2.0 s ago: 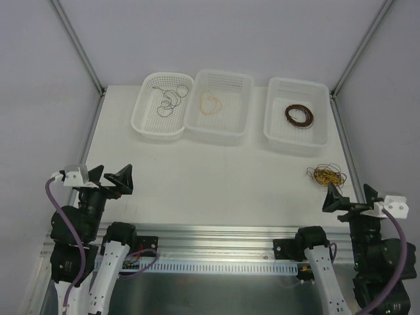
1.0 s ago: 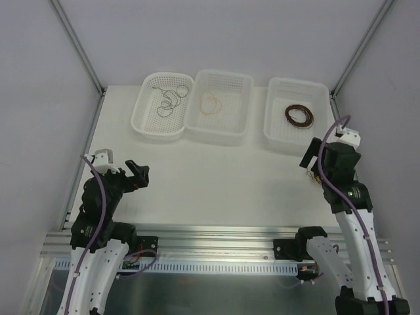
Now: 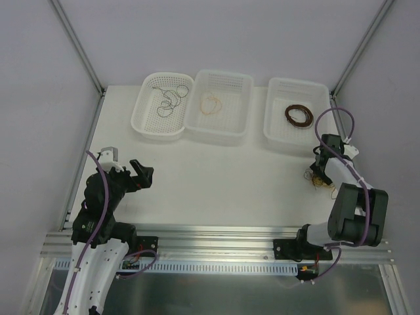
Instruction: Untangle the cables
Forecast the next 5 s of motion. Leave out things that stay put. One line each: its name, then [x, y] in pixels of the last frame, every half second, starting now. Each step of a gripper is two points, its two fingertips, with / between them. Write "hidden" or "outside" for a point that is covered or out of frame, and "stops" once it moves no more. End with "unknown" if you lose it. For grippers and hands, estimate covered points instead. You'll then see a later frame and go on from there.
tangled bundle of dark and yellow cables: [323, 179] [282, 172] [229, 178] [216, 195] [217, 192] [217, 192] [217, 192] [217, 195] [214, 196] [213, 189] [200, 179]
thin yellow cable: [323, 180] [283, 172] [230, 178] [218, 195] [219, 192] [219, 192] [219, 192] [217, 195] [214, 196] [212, 189] [199, 179]
thin yellow cable: [323, 180] [283, 172] [230, 178] [218, 195] [219, 192] [219, 192] [219, 192] [217, 195] [214, 196] [212, 189] [199, 179]
robot's left gripper: [130, 171]/[152, 168] [132, 172]/[154, 169] [139, 173]/[160, 172] [155, 183]/[173, 178] [176, 188]/[195, 183] [192, 187]/[212, 184] [203, 189]/[216, 187] [210, 192]/[211, 192] [208, 191]/[208, 191] [203, 187]/[203, 187] [187, 172]/[187, 172]
robot's right gripper: [319, 173]/[327, 180] [291, 165]/[291, 165] [224, 181]/[225, 180] [210, 191]/[227, 176] [238, 176]/[259, 168] [246, 182]/[267, 177] [232, 185]/[250, 181] [224, 192]/[235, 188] [218, 192]/[226, 189] [228, 188]/[228, 188] [261, 166]/[261, 166]

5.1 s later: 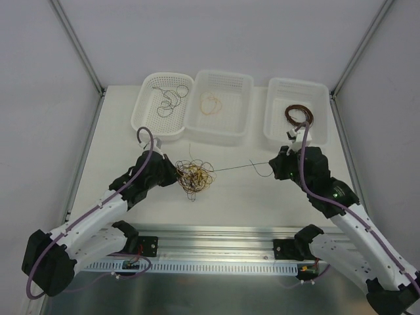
tangled bundle of dark and yellow cables: [194, 176] [182, 180] [169, 179] [170, 181] [174, 180] [180, 179] [189, 181] [197, 184] [197, 185] [198, 183] [197, 175]
thin yellow cable: [194, 176] [183, 180] [169, 179] [170, 181] [174, 180] [180, 179] [189, 181] [197, 183] [197, 184] [199, 182] [201, 173]
thin yellow cable: [194, 176] [183, 180] [169, 179] [170, 181] [174, 180] [180, 179] [189, 181] [197, 183] [197, 184] [198, 182] [195, 174]
robot's left gripper: [180, 173]/[181, 173] [167, 178]/[167, 177] [149, 182]/[152, 180] [145, 183]/[159, 174] [159, 186]/[175, 178] [179, 192]/[182, 192] [189, 191]/[190, 191] [197, 196]/[197, 196] [199, 198]/[199, 198] [195, 193]/[196, 193] [188, 186]/[189, 186]
robot's right gripper: [271, 161]/[271, 161] [286, 164]/[286, 164] [319, 138]/[319, 138] [292, 158]/[302, 156] [244, 177]/[262, 169] [210, 179]/[224, 170] [200, 188]/[211, 176] [199, 193]/[207, 176] [195, 188]/[199, 178] [201, 182]/[201, 182] [240, 170]/[240, 170]

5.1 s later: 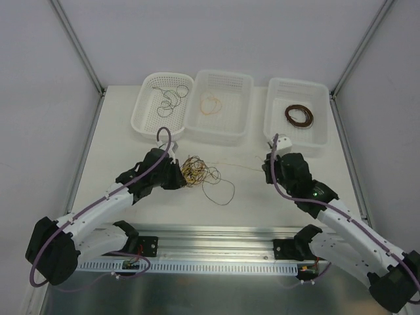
tangled bundle of dark and yellow cables: [197, 173] [168, 164] [185, 164] [201, 176] [203, 181] [206, 175] [222, 174] [237, 176] [223, 184] stops
thin yellow cable: [202, 170] [197, 163] [196, 157] [204, 169] [203, 175] [205, 171] [212, 170] [218, 172] [204, 181] stops
thin yellow cable: [194, 172] [166, 162] [183, 162] [201, 175] [203, 180] [206, 175] [223, 173] [239, 175] [224, 184] stops
robot's left gripper: [186, 182]/[186, 182] [147, 165]/[148, 165] [177, 174]/[178, 174] [197, 185]/[198, 185] [200, 188]/[201, 188] [188, 184]/[188, 184] [152, 165]/[153, 165] [144, 173]/[145, 173] [150, 179]/[170, 178] [190, 168]/[203, 170] [208, 170]/[217, 168]
robot's right gripper: [263, 166]/[263, 166] [310, 162]/[310, 162] [277, 166]/[291, 167] [223, 183]/[236, 175] [203, 183]/[213, 176] [222, 175]/[222, 175] [285, 156]/[285, 156] [286, 170]/[288, 170] [266, 181]/[283, 177] [246, 187]/[263, 179] [243, 187]/[260, 180]

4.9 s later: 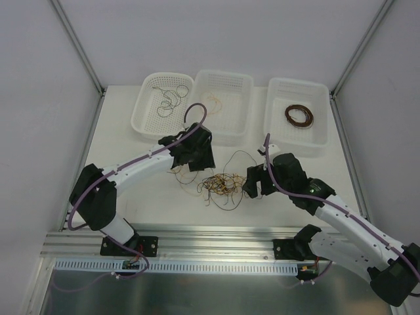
tangled bundle of dark and yellow cables: [223, 184] [222, 185] [218, 182] [225, 177] [246, 180] [256, 183] [256, 183] [256, 183] [256, 183] [257, 182] [259, 181]
thin yellow cable: [207, 183] [206, 183] [203, 178] [190, 165] [173, 160] [168, 170] [166, 175] [163, 174] [160, 170] [139, 170] [111, 173]
thin yellow cable: [224, 184] [223, 185] [219, 182] [227, 177] [250, 179] [258, 182] [259, 184] [259, 184] [259, 184] [259, 183] [255, 181]
robot's left gripper: [205, 168]/[215, 166] [211, 173]/[212, 173] [207, 170]/[208, 170] [164, 139]/[164, 138] [110, 122]/[110, 122] [134, 161]/[134, 160] [139, 168]/[139, 168] [139, 167]/[139, 167] [131, 163]/[131, 163] [98, 160]/[98, 160] [93, 158]/[94, 158]
robot's right gripper: [244, 187]/[261, 180] [237, 182]/[254, 177] [232, 182]/[237, 181] [262, 177]/[262, 177] [301, 169]/[301, 169] [282, 176]/[300, 177] [220, 183]/[232, 169] [197, 191]/[204, 181] [200, 187]/[200, 187] [254, 161]/[254, 161] [285, 161]/[285, 161]

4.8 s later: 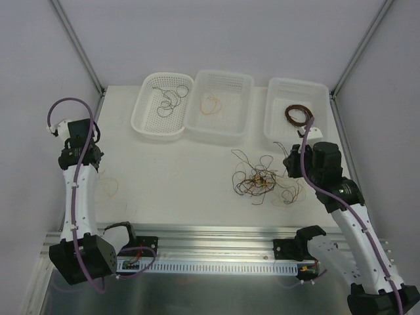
tangled bundle of dark and yellow cables: [260, 180] [257, 182] [255, 182] [255, 182] [255, 182] [255, 182] [255, 182] [253, 182] [248, 179] [243, 174] [255, 176]
thin yellow cable: [106, 182] [120, 152] [177, 117] [197, 116] [216, 116] [228, 114] stops
thin yellow cable: [259, 180] [248, 181] [246, 182] [246, 182] [246, 182] [246, 182] [246, 182] [243, 181] [234, 180] [200, 160] [160, 151]
robot's left gripper: [89, 161]/[89, 160] [110, 137]/[111, 137] [153, 86]/[154, 86] [202, 56]/[202, 56] [205, 90]/[221, 88] [220, 125]/[237, 139] [226, 169]/[233, 188] [227, 186]/[228, 186] [218, 178]/[219, 178] [165, 146]/[166, 146] [97, 137]/[98, 137]
robot's right gripper: [284, 161]/[284, 161] [262, 179]/[274, 177] [259, 183]/[278, 179] [263, 184]/[282, 178] [264, 187]/[284, 182] [264, 187]/[285, 183] [264, 190]/[284, 189] [263, 186]/[284, 188] [257, 181]/[273, 184] [269, 181]/[269, 181] [293, 178]/[293, 178]

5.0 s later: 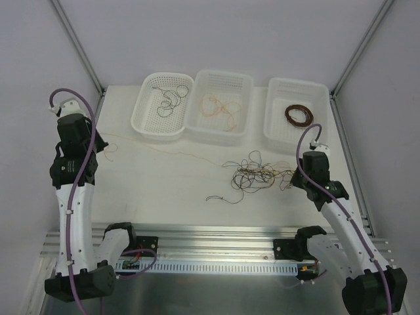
tangled bundle of dark and yellow cables: [256, 176] [284, 179] [278, 180] stops
thin yellow cable: [156, 150] [103, 148] [144, 137] [181, 111] [209, 90] [220, 109] [225, 112] stops
robot's left gripper: [95, 138]/[96, 137] [90, 139]/[90, 138] [116, 116]/[116, 116] [165, 85]/[165, 85] [205, 59]/[205, 59] [204, 91]/[220, 90] [200, 102]/[220, 106] [231, 170]/[247, 186] [253, 188]/[259, 205] [255, 197]/[255, 197] [236, 178]/[237, 179]
robot's right gripper: [295, 177]/[295, 177] [301, 176]/[301, 176] [268, 179]/[287, 181] [266, 177]/[288, 177] [268, 178]/[289, 177] [269, 180]/[291, 179] [278, 179]/[301, 182] [279, 175]/[302, 179] [286, 175]/[308, 184] [279, 176]/[300, 185] [272, 178]/[284, 183]

